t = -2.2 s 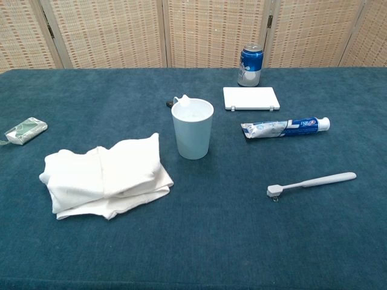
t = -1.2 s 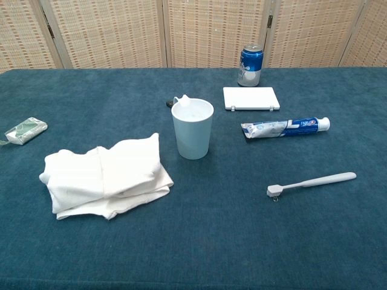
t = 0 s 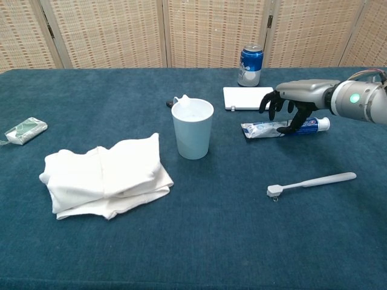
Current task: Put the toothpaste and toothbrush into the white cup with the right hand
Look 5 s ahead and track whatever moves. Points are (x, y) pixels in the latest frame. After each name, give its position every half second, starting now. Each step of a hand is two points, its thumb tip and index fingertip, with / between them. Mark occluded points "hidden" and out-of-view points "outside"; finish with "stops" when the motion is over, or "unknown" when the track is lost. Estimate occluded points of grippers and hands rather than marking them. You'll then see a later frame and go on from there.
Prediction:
blue and white toothpaste tube: (285, 128) (287, 129) (288, 130) (275, 104) (244, 60) (194, 44) (172, 56) (171, 70) (177, 84) (184, 96) (188, 101)
right robot hand: (278, 130)/(261, 112) (277, 135)/(264, 121) (274, 133)/(265, 120) (260, 101)/(256, 85) (232, 46)/(233, 28) (184, 24)/(189, 9) (163, 40)/(167, 24) (162, 58)/(166, 42) (168, 73)/(171, 56) (176, 83)/(176, 60) (188, 77)/(184, 53)

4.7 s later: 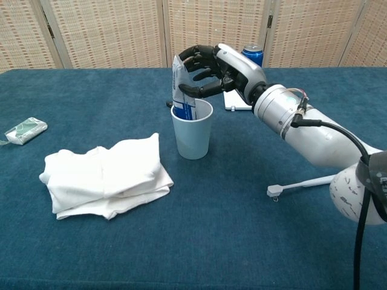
white toothbrush: (311, 183) (311, 183) (311, 183) (311, 183) (311, 183) (311, 183) (311, 183) (308, 180) (297, 152) (251, 94) (204, 63)
right robot hand: (180, 86)/(178, 59) (200, 69)/(195, 47) (247, 57)/(237, 42) (291, 110)/(278, 97) (305, 163)/(291, 151) (312, 182)/(300, 171) (310, 186)/(301, 178) (306, 184)/(301, 179) (294, 157)/(291, 149) (250, 99)/(249, 90) (204, 69)/(205, 60)

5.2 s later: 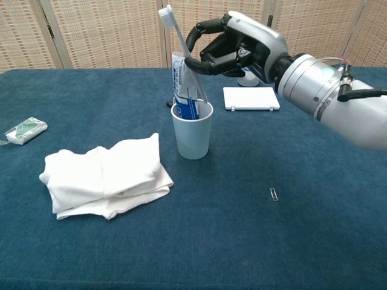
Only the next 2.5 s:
white toothbrush: (186, 54) (178, 67) (181, 90) (183, 118) stops
right robot hand: (186, 60)/(187, 52) (176, 73)/(179, 65) (180, 86)/(180, 76) (197, 84)/(188, 69) (239, 80)/(226, 59) (359, 97)/(335, 77)

